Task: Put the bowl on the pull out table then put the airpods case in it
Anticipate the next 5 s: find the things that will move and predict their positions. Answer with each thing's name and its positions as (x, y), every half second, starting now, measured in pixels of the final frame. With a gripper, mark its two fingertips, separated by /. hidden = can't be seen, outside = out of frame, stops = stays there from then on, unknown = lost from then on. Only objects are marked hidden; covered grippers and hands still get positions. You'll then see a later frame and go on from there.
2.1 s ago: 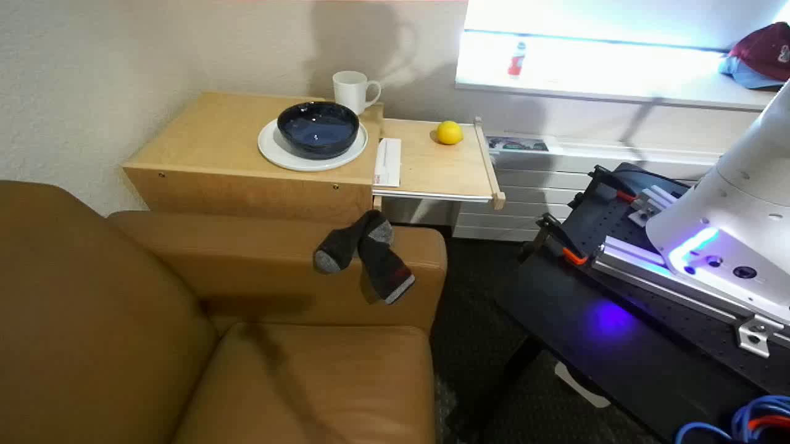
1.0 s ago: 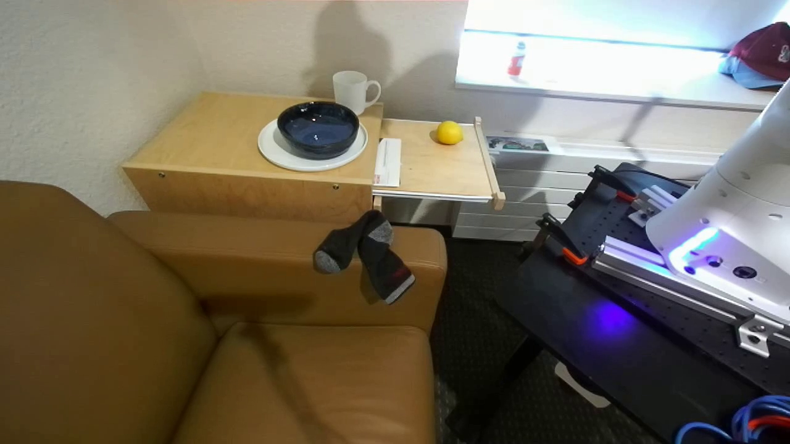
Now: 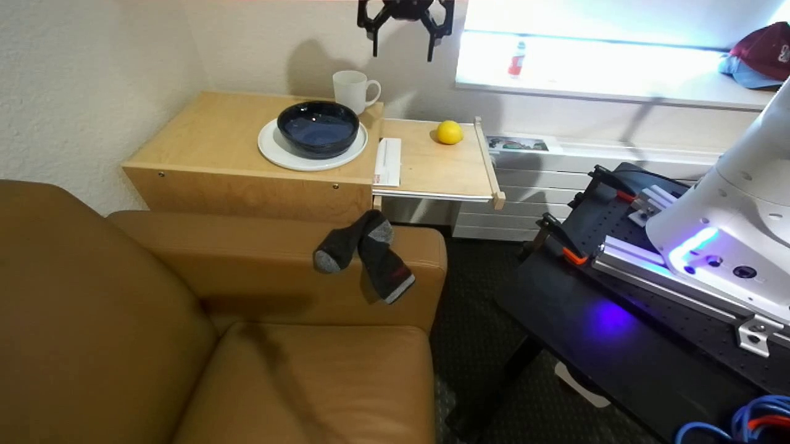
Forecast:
dark blue bowl: (318, 128) (318, 128) (318, 128) (318, 128) (318, 128) (318, 128) (318, 128) (316, 128) (315, 125) (316, 110) (344, 107)
gripper: (426, 58)/(377, 54) (413, 66)/(364, 61) (398, 100)/(357, 90) (371, 114)/(334, 102) (368, 119)/(331, 108) (367, 135)/(331, 124) (369, 141)/(335, 130) (361, 142)/(342, 136) (351, 139)/(347, 137) (352, 122)/(349, 120) (383, 118)/(380, 117)

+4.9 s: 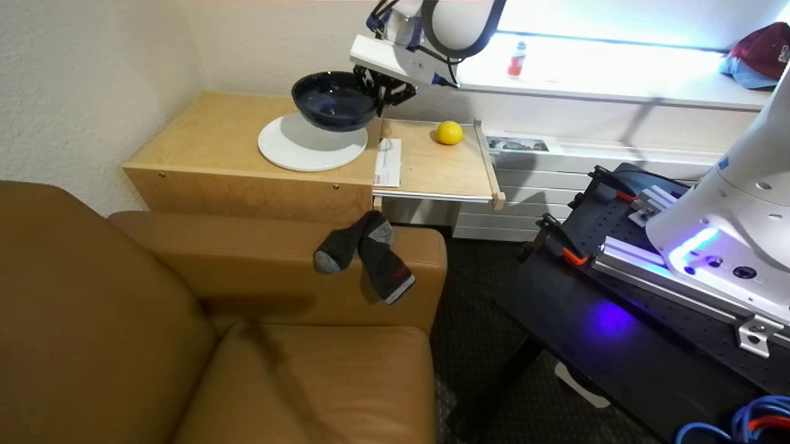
dark blue bowl: (336, 100) (396, 152) (437, 154) (438, 162) (439, 169) (433, 164) (421, 161) stops
gripper: (377, 112)/(374, 111) (444, 168)/(440, 167) (469, 176)/(466, 174) (463, 191)/(461, 189) (468, 195)/(466, 193) (462, 185)/(460, 183) (449, 183)/(444, 180) (466, 189)/(444, 177) (462, 133)/(431, 109) (459, 66)/(431, 29) (469, 80)/(443, 48)

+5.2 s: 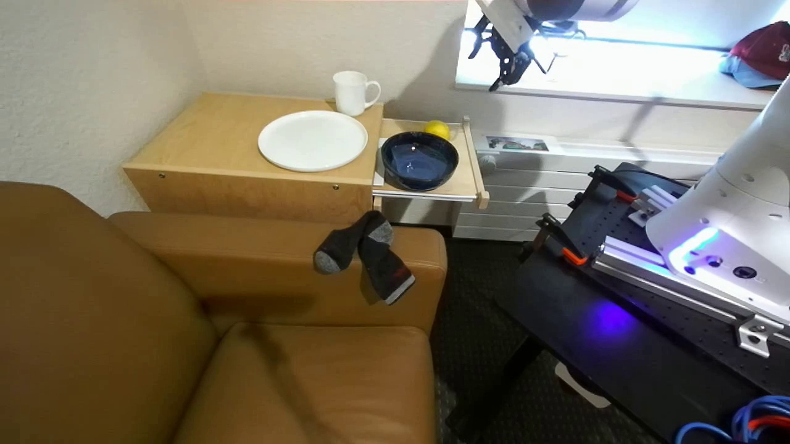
gripper: (490, 87)/(470, 58) (518, 97)/(501, 70) (557, 107)/(548, 84) (590, 95)/(587, 76) (595, 79)/(597, 66) (587, 53)/(592, 47) (557, 64)/(568, 57) (540, 77)/(558, 71) (542, 80)/(560, 75) (544, 82)/(557, 78) (552, 78)/(562, 75)

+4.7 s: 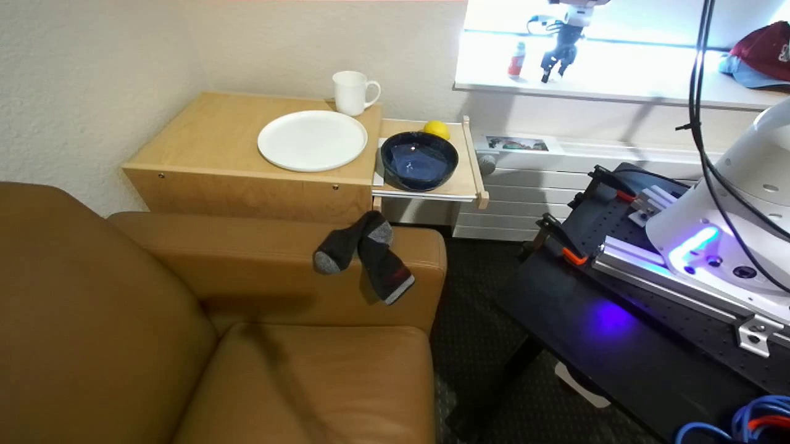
white airpods case: (553, 78) (561, 64) (566, 51) (562, 43) (518, 22) (482, 8) (464, 26) (431, 62) (423, 95) (416, 127) (414, 150)
gripper: (546, 82)/(558, 78) (559, 70)/(566, 66) (568, 54)/(568, 51) (561, 53)/(559, 49) (506, 40)/(496, 35) (493, 18)/(478, 11) (472, 32)/(453, 24) (445, 76)/(419, 70) (445, 91)/(419, 87) (433, 143)/(411, 139) (428, 158)/(410, 151)

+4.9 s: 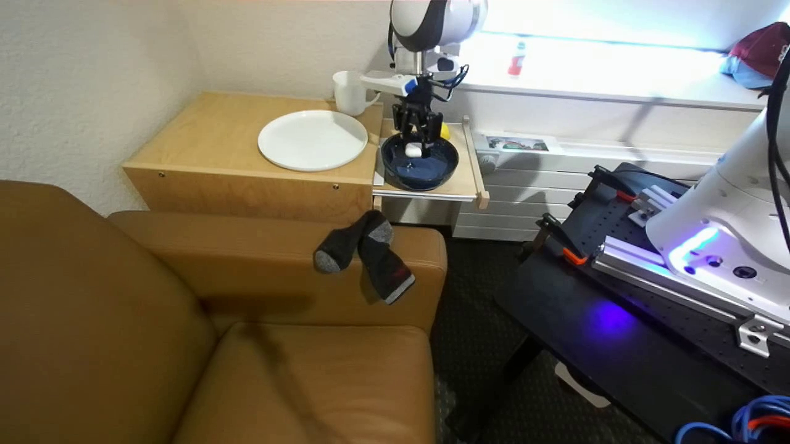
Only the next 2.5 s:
white airpods case: (413, 149) (415, 157) (417, 166) (418, 170) stops
gripper: (426, 157)/(408, 150) (432, 160)/(416, 152) (429, 175)/(416, 166) (428, 178)/(414, 165) (434, 167)/(418, 150) (424, 117)/(408, 94)

